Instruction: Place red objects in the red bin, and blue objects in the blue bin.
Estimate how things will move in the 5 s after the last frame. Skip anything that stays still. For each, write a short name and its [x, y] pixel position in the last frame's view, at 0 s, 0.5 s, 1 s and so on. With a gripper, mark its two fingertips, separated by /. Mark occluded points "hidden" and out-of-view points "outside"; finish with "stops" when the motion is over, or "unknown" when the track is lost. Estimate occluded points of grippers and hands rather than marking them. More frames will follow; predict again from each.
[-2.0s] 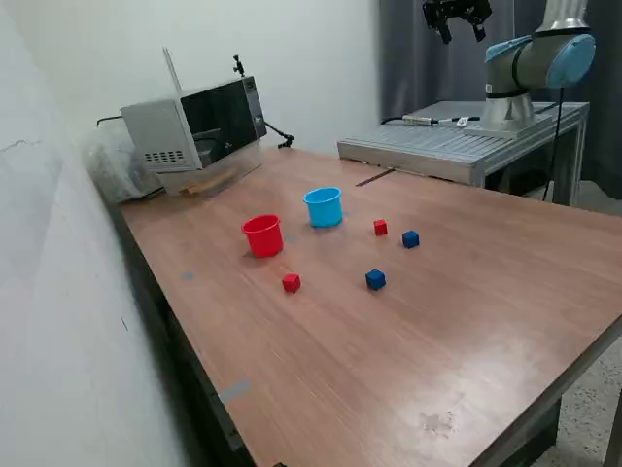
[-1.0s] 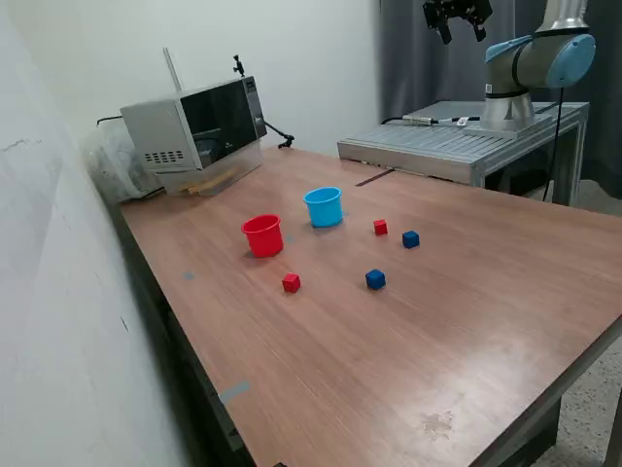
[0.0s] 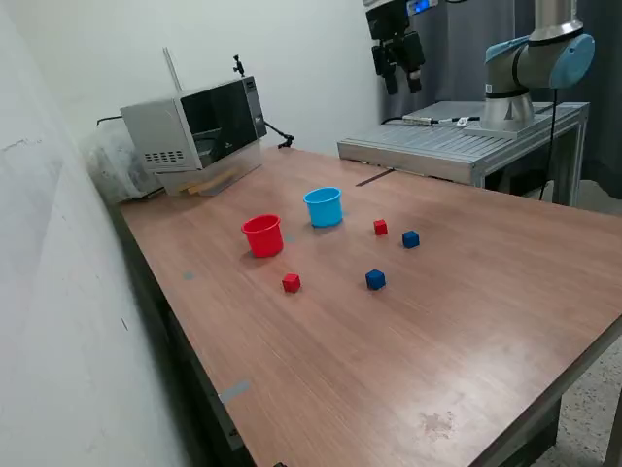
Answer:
red cube: [380, 227] [380, 227] [380, 227] [380, 227] [380, 227] [380, 227] [379, 226] [377, 224] [367, 216] [324, 185] [274, 182]
gripper: [395, 95]/[415, 93] [373, 162]/[384, 169] [368, 192]/[376, 203] [371, 204]/[380, 216] [380, 212]/[393, 224] [382, 219]/[396, 232] [378, 218]/[391, 231] [384, 226]/[384, 226] [371, 216]/[371, 216] [330, 181]/[330, 181] [272, 177]/[272, 177]

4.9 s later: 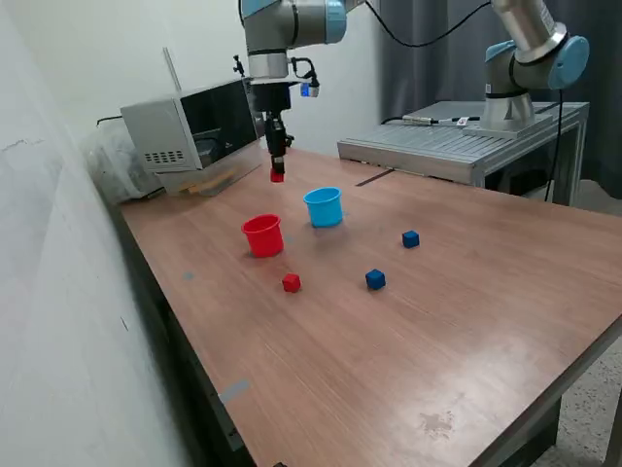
red cube: [277, 176] [263, 204] hidden hidden hidden hidden hidden hidden hidden hidden hidden
red cube: [292, 283] [292, 283] [292, 283] [292, 283] [292, 283] [292, 283] [292, 283] [292, 283] [292, 283] [289, 275] [273, 237]
gripper: [281, 173]/[281, 173] [260, 201]/[260, 201] [258, 214]/[258, 214] [251, 197]/[252, 209] [253, 197]/[269, 206] [277, 238]/[308, 245] [275, 270]/[309, 277] [276, 274]/[310, 281] [274, 273]/[309, 280] [293, 282]/[293, 282] [283, 256]/[283, 256]

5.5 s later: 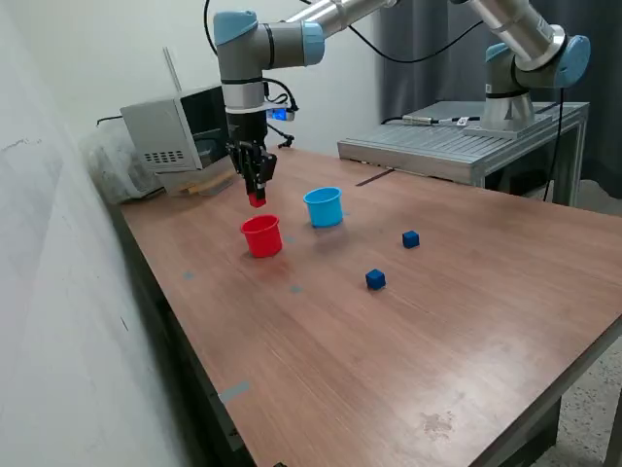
gripper: [257, 198]/[257, 198] [257, 198]/[257, 198] [254, 207]/[254, 207] [245, 195]/[262, 206] [277, 187]/[299, 197] [337, 181]/[366, 188] [365, 214]/[399, 219] [359, 260]/[392, 270] [361, 268]/[393, 279] [362, 270]/[393, 281] [373, 279]/[373, 279]

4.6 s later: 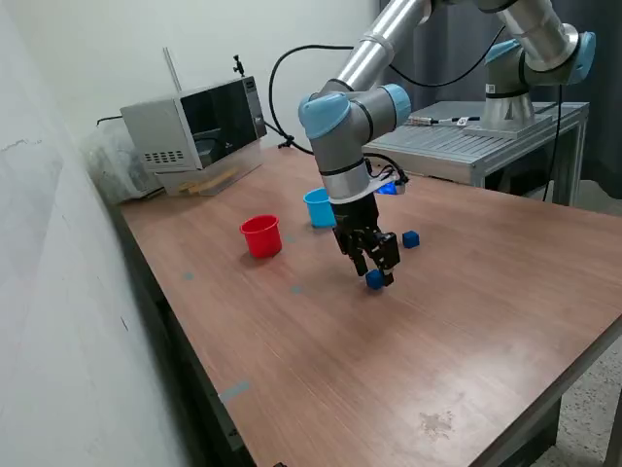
blue cube: [375, 279] [367, 271] [340, 216] [317, 169] [310, 164] [314, 177] [321, 197] hidden hidden hidden hidden
gripper: [371, 277]/[384, 282] [369, 274]/[369, 274] [346, 214]/[346, 214] [317, 171]/[317, 171] [309, 165]/[309, 165] [313, 176]/[313, 176] [313, 173]/[320, 180] [327, 172]/[344, 183] [381, 176]/[408, 183] [411, 191]/[440, 193] [412, 213]/[439, 218]

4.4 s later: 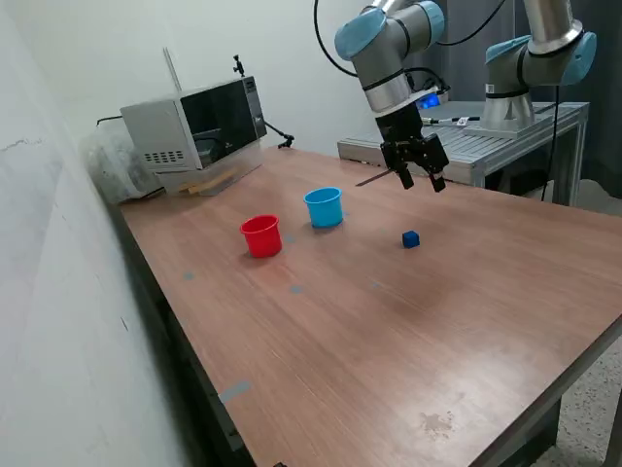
blue cube: [410, 239] [410, 239] [410, 239] [403, 232] [386, 213] [368, 195] [343, 178] [316, 170] [312, 182] [317, 196] hidden
gripper: [412, 188]/[441, 190] [411, 208]/[438, 211] [407, 225]/[432, 235] [404, 230]/[428, 241] [410, 239]/[410, 239] [398, 217]/[398, 217] [340, 176]/[340, 176] [317, 171]/[317, 171] [314, 183]/[314, 183] [317, 189]/[317, 189] [320, 168]/[325, 177]

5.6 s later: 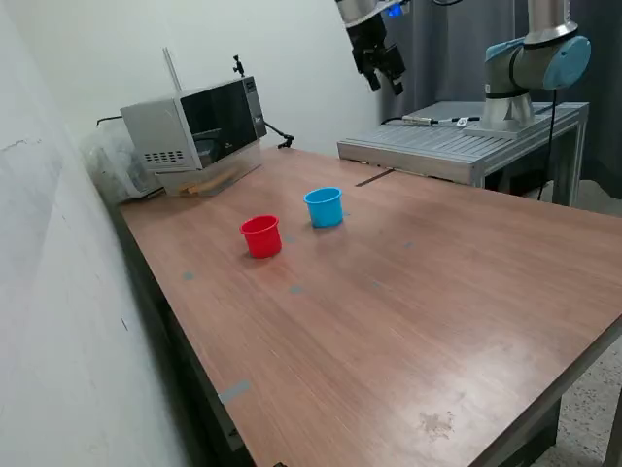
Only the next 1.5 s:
gripper: [377, 92]/[398, 96] [416, 33]/[443, 32] [423, 26]/[450, 24] [422, 26]/[448, 25]

